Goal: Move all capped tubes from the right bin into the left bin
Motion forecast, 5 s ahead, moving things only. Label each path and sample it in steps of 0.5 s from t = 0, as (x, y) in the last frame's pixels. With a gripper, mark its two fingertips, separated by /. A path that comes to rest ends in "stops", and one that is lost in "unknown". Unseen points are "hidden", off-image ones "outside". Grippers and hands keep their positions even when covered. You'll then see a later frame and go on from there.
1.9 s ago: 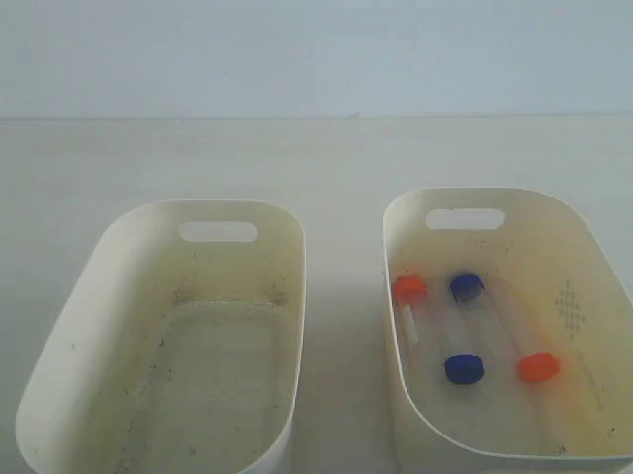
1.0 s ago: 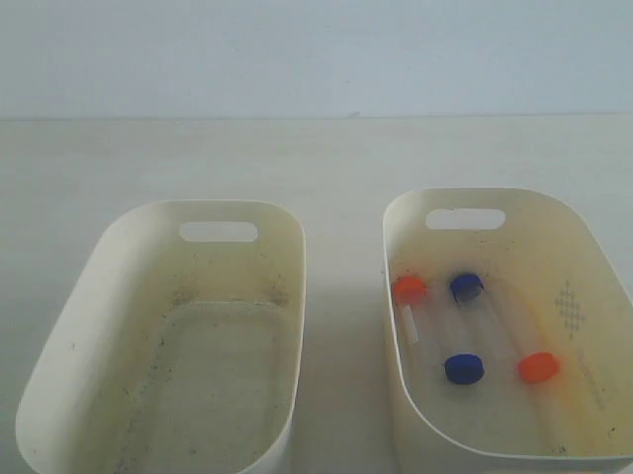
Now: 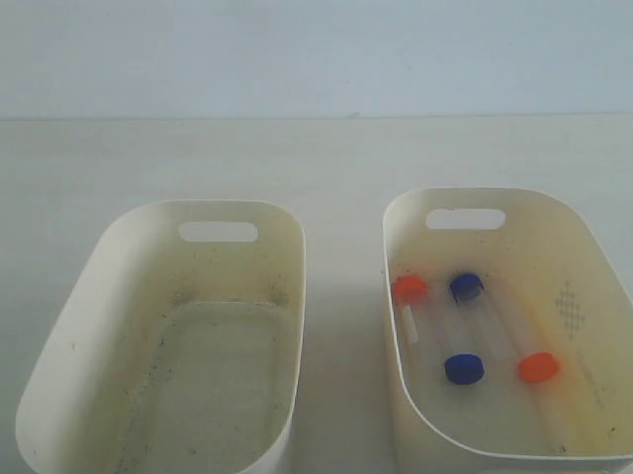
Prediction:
robot's right gripper: outside outside outside outside (604, 161)/(604, 161) (515, 212)/(515, 212) (501, 283)/(502, 283) (479, 326)/(479, 326) (485, 304)/(485, 304) (463, 309)/(463, 309) (477, 312)/(477, 312)

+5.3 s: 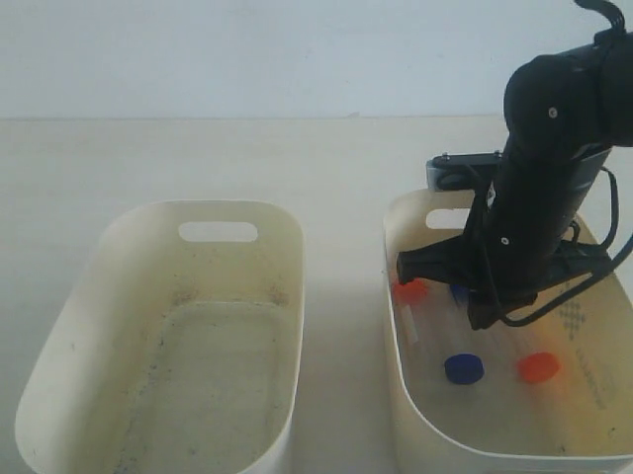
blue-capped clear tube: (453, 334) (453, 334) (453, 334) (456, 334) (468, 330) (464, 290) (371, 222) (223, 221) (212, 319) (199, 384) (195, 393)
blue-capped clear tube: (484, 319) (484, 319) (484, 319) (484, 319) hidden (497, 329) stops
orange-capped clear tube: (519, 332) (519, 332) (519, 332) (521, 333) (530, 338) (529, 347) stops
robot's right gripper: (477, 318)/(477, 318) (460, 316)/(482, 313) (439, 327)/(496, 321) (437, 341)/(492, 335) (448, 362)/(483, 358) (460, 323)/(498, 320) (336, 237)/(373, 242) (186, 282)/(233, 270) (231, 281)/(234, 279) (382, 213)/(382, 213) (509, 266)/(509, 266)

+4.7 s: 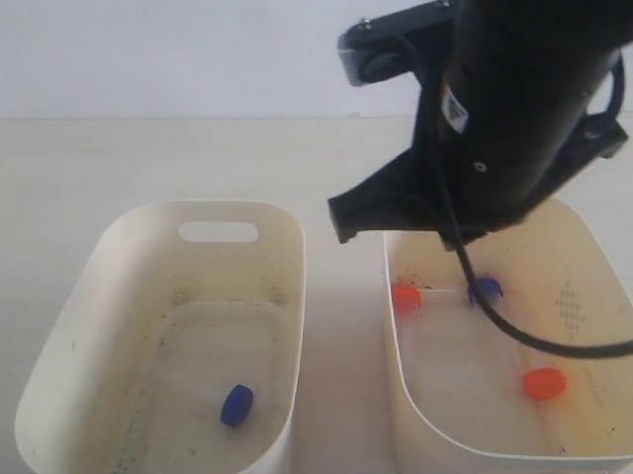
blue-capped clear tube: (497, 329) (497, 329) (497, 329) (497, 329) (497, 329) (497, 329) (497, 329) (490, 330) (483, 331) (462, 322) (376, 273)
robot's right gripper: (450, 236)/(450, 236) (515, 268)/(516, 268) (483, 333)/(483, 333) (489, 330)/(489, 330) (470, 340)/(471, 340) (472, 353)/(473, 352) (448, 350)/(501, 343) (443, 362)/(513, 351) (442, 364)/(506, 359) (467, 371)/(503, 369) (475, 329)/(516, 329)

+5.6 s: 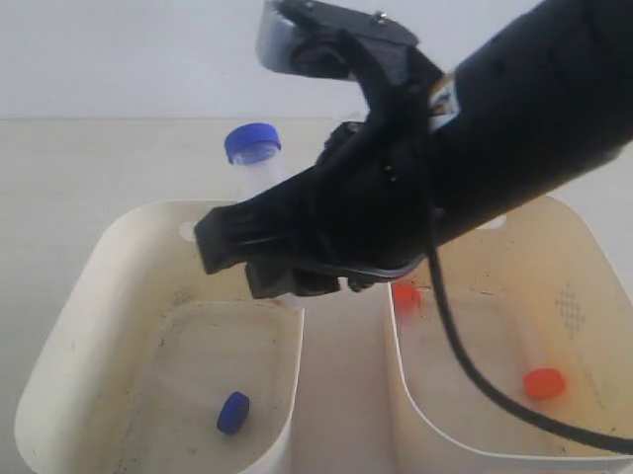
blue-capped clear tube: (194, 395) (193, 400) (189, 407) stops
blue-capped clear tube: (273, 213) (241, 343) (250, 343) (255, 339) stops
robot's right gripper: (245, 282)/(291, 271) (188, 337)/(241, 314) (403, 238)/(403, 238) (524, 274)/(525, 274) (484, 325)/(484, 325) (481, 323)/(482, 323) (476, 332)/(476, 332) (473, 364)/(474, 364) (450, 376)/(450, 376) (447, 370)/(447, 370) (439, 347)/(439, 347)

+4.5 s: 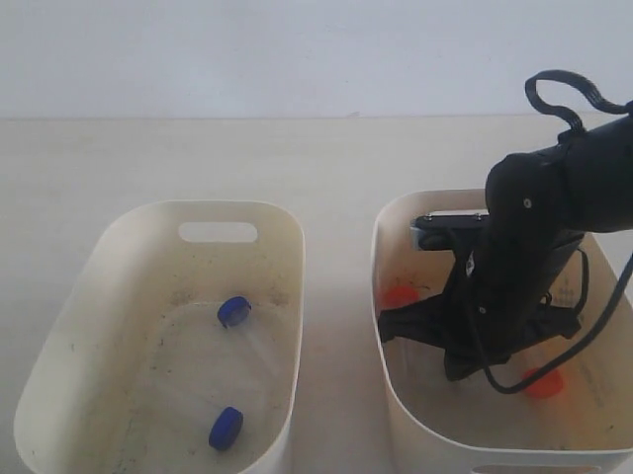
blue-capped clear tube: (187, 410) (187, 410) (187, 410) (186, 410) (185, 410) (185, 410) (185, 410) (185, 410) (185, 410) (185, 411) (166, 425)
orange-capped labelled tube: (405, 334) (401, 334) (402, 334) (400, 334) (394, 331) (421, 329) (428, 329) (433, 297) (366, 307) (281, 327) (226, 362)
robot's right gripper: (447, 370)/(447, 370) (439, 347)/(439, 347) (377, 327)/(473, 335) (374, 319)/(470, 330) (375, 337)/(470, 346) (402, 338)/(437, 343) (403, 336)/(436, 341) (399, 296)/(436, 303) (357, 165)/(394, 177) (194, 248)/(237, 245) (179, 221)/(188, 221)

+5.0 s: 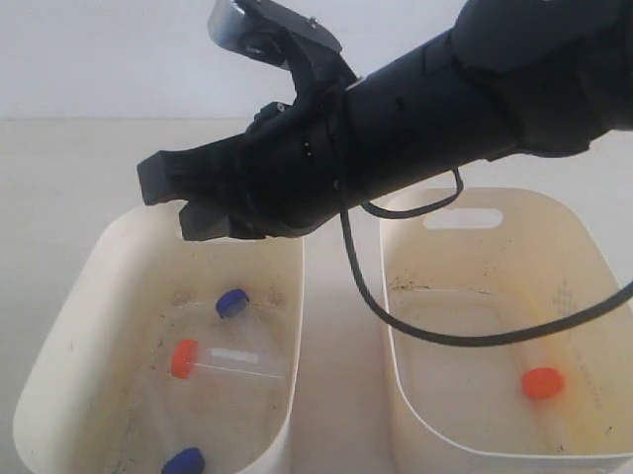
blue-capped clear tube: (166, 425) (139, 435) stops
orange-capped labelled tube: (226, 362) (208, 416) (196, 459) stops
robot's right gripper: (179, 221)/(188, 221) (389, 255)/(389, 255) (495, 251)/(495, 251) (491, 295)/(491, 295) (491, 360)/(491, 360) (478, 350)/(478, 350) (494, 331)/(495, 331) (488, 355)/(488, 355) (523, 402)/(523, 402) (482, 415)/(590, 391) (465, 403)/(575, 376)

